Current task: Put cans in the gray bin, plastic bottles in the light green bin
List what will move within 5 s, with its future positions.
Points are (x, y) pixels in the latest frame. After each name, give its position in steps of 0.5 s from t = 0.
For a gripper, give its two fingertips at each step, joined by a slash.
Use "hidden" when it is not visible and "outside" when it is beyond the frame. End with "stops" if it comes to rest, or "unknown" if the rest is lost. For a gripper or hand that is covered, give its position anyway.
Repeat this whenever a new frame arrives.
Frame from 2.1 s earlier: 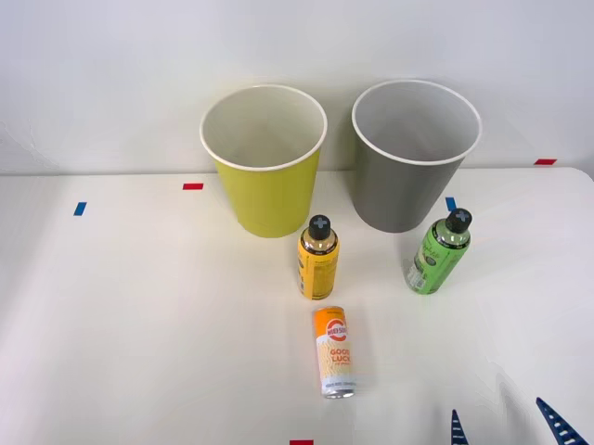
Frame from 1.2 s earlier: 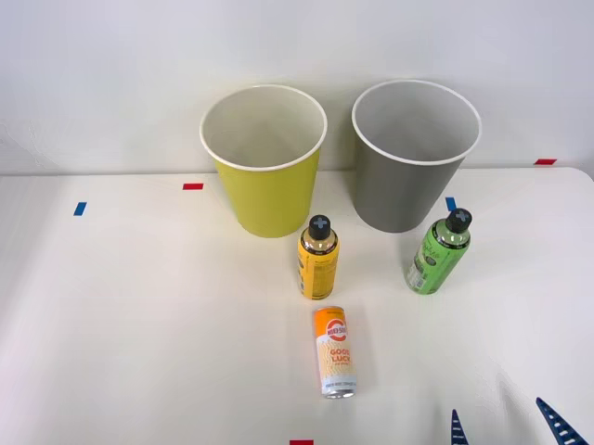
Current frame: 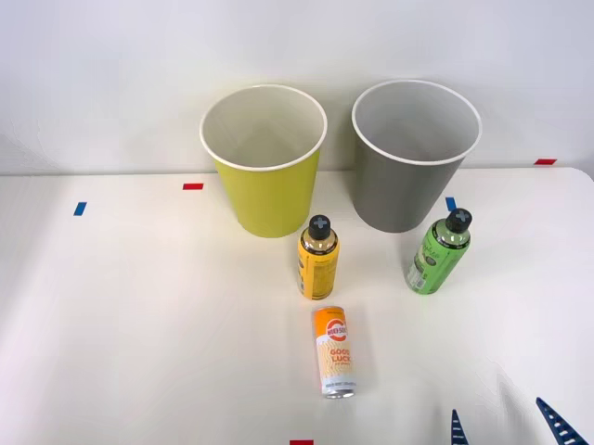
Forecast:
robot's right gripper: (459, 414)/(537, 404) (459, 414)/(537, 404) (459, 414)/(537, 404) (459, 414)/(537, 404) (459, 414)/(537, 404) (446, 410)/(523, 403) (439, 367)/(513, 365) (429, 330)/(499, 328) (418, 289)/(484, 285) (411, 262)/(473, 259) (410, 242)/(471, 240)

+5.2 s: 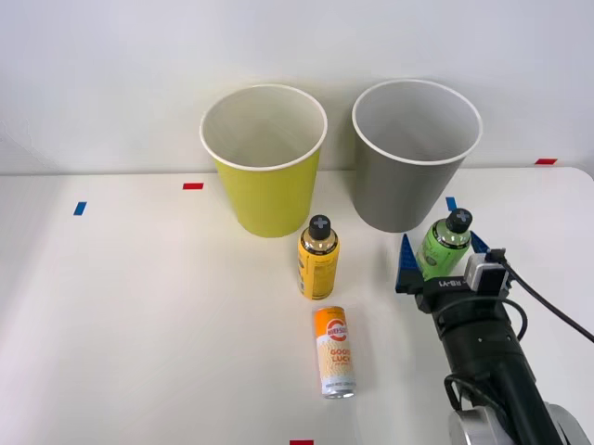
green plastic bottle with black cap: (439, 252) (437, 254) (435, 256) (436, 252) (440, 245) (443, 237) (417, 188) (359, 125) (318, 91) (287, 71) (257, 51)
robot's right gripper: (408, 238)/(469, 235) (417, 240)/(461, 237) (432, 239)/(441, 239) (428, 253)/(437, 252) (431, 248)/(441, 245) (430, 228)/(441, 225) (402, 173)/(413, 170) (336, 120)/(346, 117) (310, 52)/(321, 49) (259, 39)/(269, 37) (239, 36)/(248, 33)

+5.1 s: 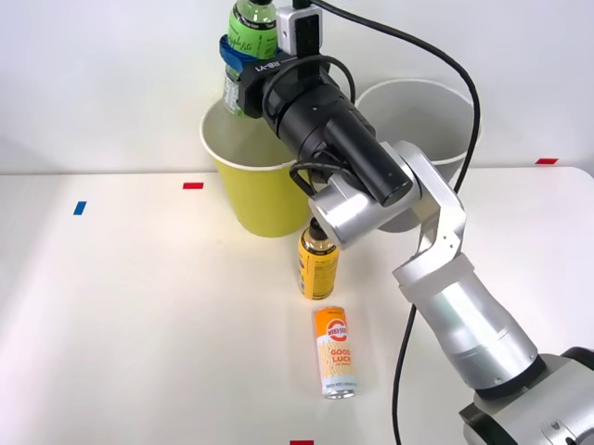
green plastic bottle with black cap: (249, 45) (249, 101) (249, 152) (250, 165) (258, 160) (252, 157) (249, 159) (248, 157) (253, 156) (253, 159) (252, 163)
robot's right gripper: (236, 32)/(248, 29) (210, 40)/(275, 23) (218, 27)/(287, 7) outside (405, 78)/(477, 72) (517, 162)/outside (550, 237)/outside (526, 282)/(590, 300) (519, 296)/(580, 317) (510, 308)/(575, 325) (472, 320)/(539, 319)

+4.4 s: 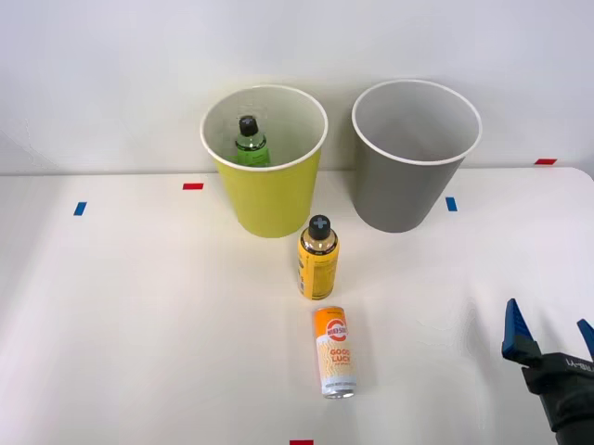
robot's right gripper: (515, 304)/(579, 324) (481, 317)/(548, 320) (463, 337)/(534, 327) (467, 360)/(537, 356) (465, 383)/(532, 390) stops

